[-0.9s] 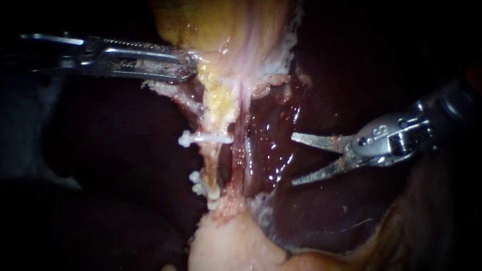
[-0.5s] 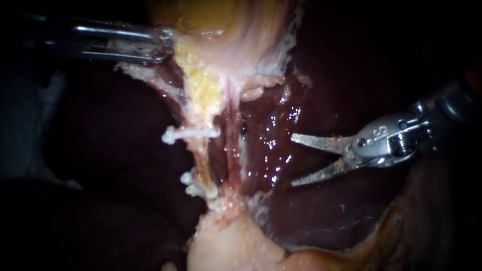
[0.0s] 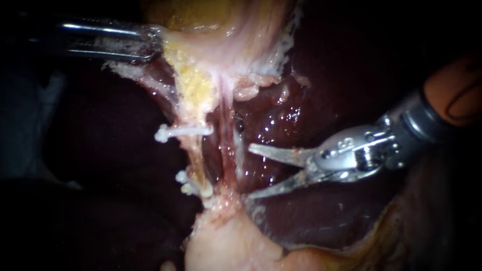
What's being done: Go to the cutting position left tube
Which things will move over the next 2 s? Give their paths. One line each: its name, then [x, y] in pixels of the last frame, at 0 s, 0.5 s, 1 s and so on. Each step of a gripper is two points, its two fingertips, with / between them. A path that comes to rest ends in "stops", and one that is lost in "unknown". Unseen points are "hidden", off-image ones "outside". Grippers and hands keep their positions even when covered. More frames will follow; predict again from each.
right gripper: [249, 148]/[248, 196] [215, 147]/[212, 190] [189, 147]/[186, 190] [163, 148]/[159, 189] [147, 148]/[144, 189]

